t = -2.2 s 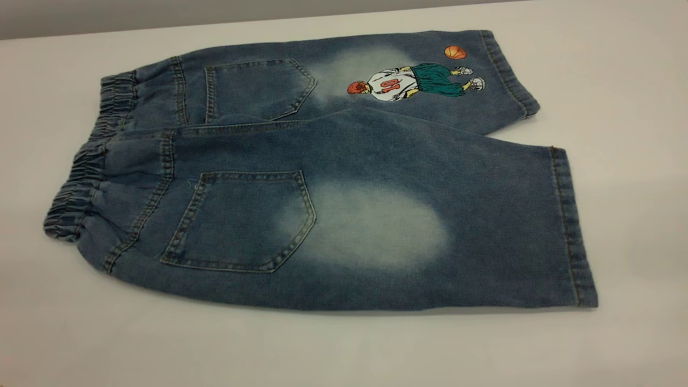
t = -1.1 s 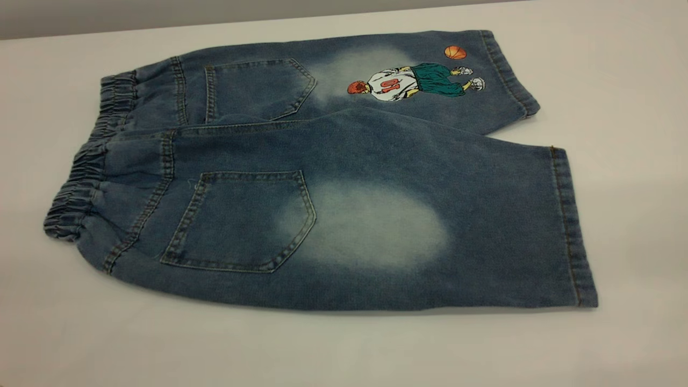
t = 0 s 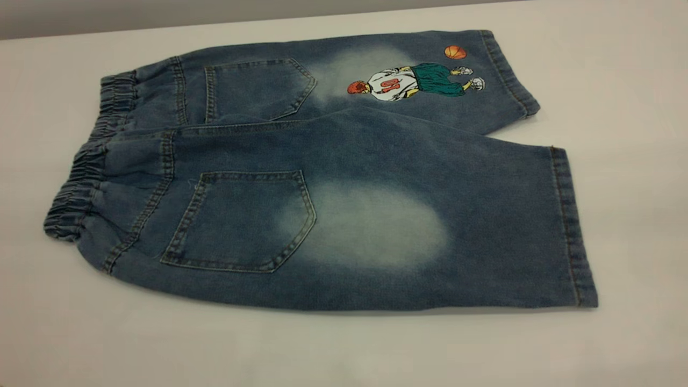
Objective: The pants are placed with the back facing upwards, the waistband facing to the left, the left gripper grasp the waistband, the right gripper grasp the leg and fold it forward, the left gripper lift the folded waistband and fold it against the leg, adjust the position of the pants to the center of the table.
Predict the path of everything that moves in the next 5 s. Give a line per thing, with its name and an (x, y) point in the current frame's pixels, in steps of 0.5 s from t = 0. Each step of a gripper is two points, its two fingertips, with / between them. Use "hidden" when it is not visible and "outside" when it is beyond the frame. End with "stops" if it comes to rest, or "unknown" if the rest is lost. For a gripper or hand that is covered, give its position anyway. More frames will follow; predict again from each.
blue denim pants: (327, 178) (327, 178) (327, 178) (327, 178) (327, 178) (328, 178) (330, 178) (333, 178) (340, 177) stops
left gripper: outside outside (7, 175)/(0, 196) (36, 182)/(3, 203) (82, 199)/(27, 219) (95, 213)/(54, 227) (90, 217)/(66, 226) (89, 221)/(73, 228) (102, 225)/(62, 238) (105, 221)/(57, 236) (106, 213)/(55, 227)
right gripper: outside outside (641, 97)/(687, 125) (635, 101)/(687, 128) (630, 105)/(687, 132) (630, 106)/(687, 133) (628, 105)/(687, 132) (627, 104)/(687, 131) (627, 104)/(687, 131) (627, 104)/(687, 131) (625, 114)/(687, 139)

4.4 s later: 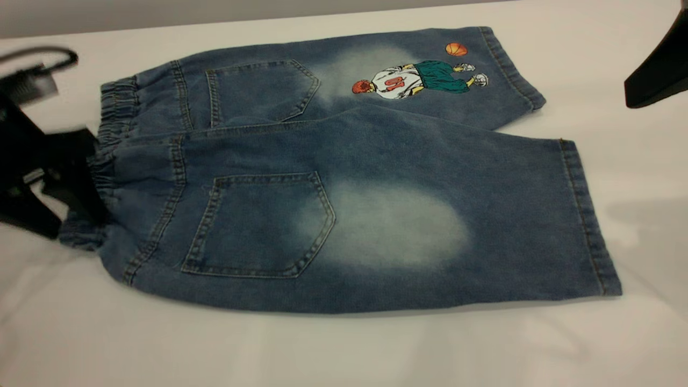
blue denim pants: (342, 177) (342, 177) (342, 177) (342, 177) (342, 177) (342, 177) (342, 177) (341, 178) (334, 180) (325, 182) (324, 182)
left gripper: (104, 223)/(57, 238) (106, 214)/(56, 228) (107, 206)/(54, 219) (110, 219)/(58, 229) (114, 231)/(62, 237) (118, 227)/(65, 229) (111, 228)/(56, 231) (111, 232)/(62, 235) (97, 204)/(68, 206) (81, 165)/(69, 168) (82, 161)/(71, 164)
right gripper: (628, 102)/(687, 129) (625, 112)/(687, 137) (623, 121)/(687, 145) (622, 124)/(687, 147) (622, 124)/(687, 147) (622, 124)/(687, 147) (622, 125)/(687, 148) (621, 125)/(687, 148) (609, 156)/(676, 179) (581, 211)/(646, 237) (538, 275)/(595, 305)

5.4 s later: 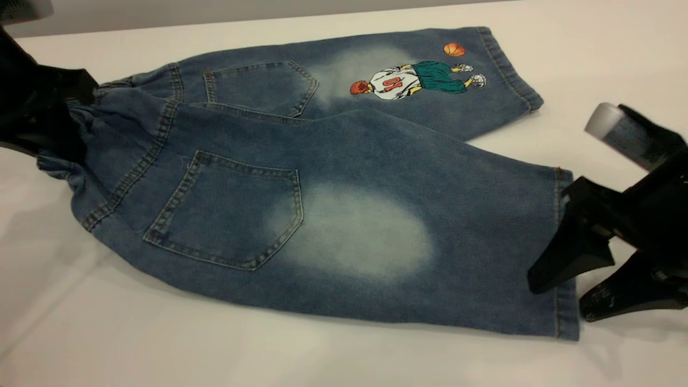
blue denim pants: (324, 182) (316, 182) (313, 182) (308, 181) (305, 183) (302, 185) (311, 162) (304, 113) (276, 80) (260, 78) (256, 83)
left gripper: (82, 161)/(71, 164) (82, 161)/(71, 164) (82, 161)/(71, 164) (82, 161)/(71, 164) (69, 163)/(59, 168) (54, 166)/(44, 171) (85, 106)/(76, 116) (97, 32)/(89, 43) (69, 6)/(61, 12) (70, 24)/(61, 31) (69, 56)/(60, 65)
right gripper: (531, 287)/(584, 316) (481, 280)/(529, 304) (485, 292)/(496, 297) (482, 289)/(493, 293) (504, 243)/(515, 249) (533, 187)/(542, 194) (528, 114)/(539, 121) (512, 33)/(522, 36) outside outside outside

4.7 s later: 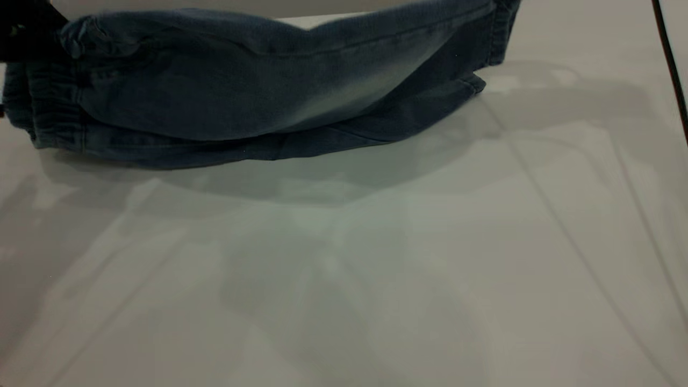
blue denim pants: (258, 83) (254, 83) (249, 83) (243, 73) (243, 81) (251, 98) (258, 107) (264, 115) stops
left gripper: (79, 45)/(70, 55) (62, 64)/(53, 73) (46, 83)/(36, 91) (55, 82)/(43, 88) (54, 103)/(41, 108) (52, 113)/(39, 118) (64, 106)/(48, 112) (77, 99)/(58, 106) (90, 72)/(52, 94) (69, 68)/(35, 89) (45, 67)/(15, 87)
right gripper: outside outside (449, 14)/(457, 18) (429, 1)/(437, 1) (438, 13)/(446, 19) (440, 20)/(448, 27) outside outside outside outside outside

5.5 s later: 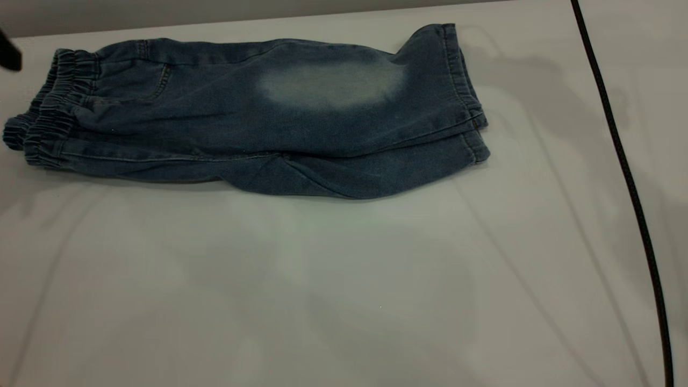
blue denim pants: (260, 113) (260, 113) (261, 113) (261, 113) (261, 113) (261, 113) (263, 113) (269, 114) (272, 113) (274, 111) (271, 116)
left gripper: (18, 69)/(0, 88) outside outside (55, 142)/(13, 150) (55, 140)/(28, 149) (55, 138)/(42, 147) (56, 138)/(47, 146) (55, 119)/(47, 126) (69, 71)/(61, 79) (87, 18)/(79, 27) outside
right gripper: outside outside outside outside outside outside outside (300, 14)/(341, 26) (275, 57)/(317, 65) (242, 116)/(283, 119) (227, 136)/(262, 143)

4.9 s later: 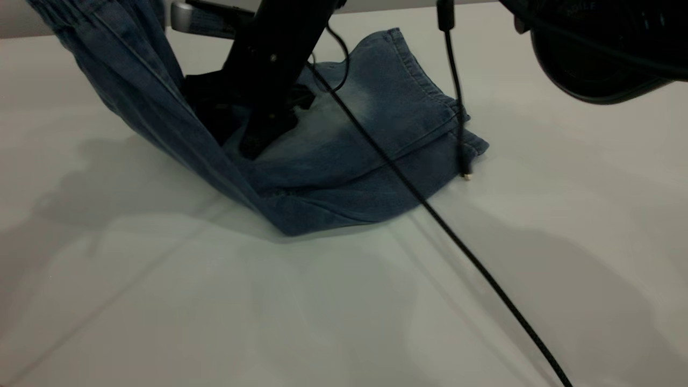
blue denim pants: (271, 116) (269, 116) (282, 113) (295, 111) (300, 117) (323, 132) (326, 138) stops
right gripper: (214, 147)/(248, 157) (293, 79)/(332, 73) (303, 71)/(343, 62) (298, 76)/(339, 68) outside outside outside outside outside outside (318, 100)/(361, 84)

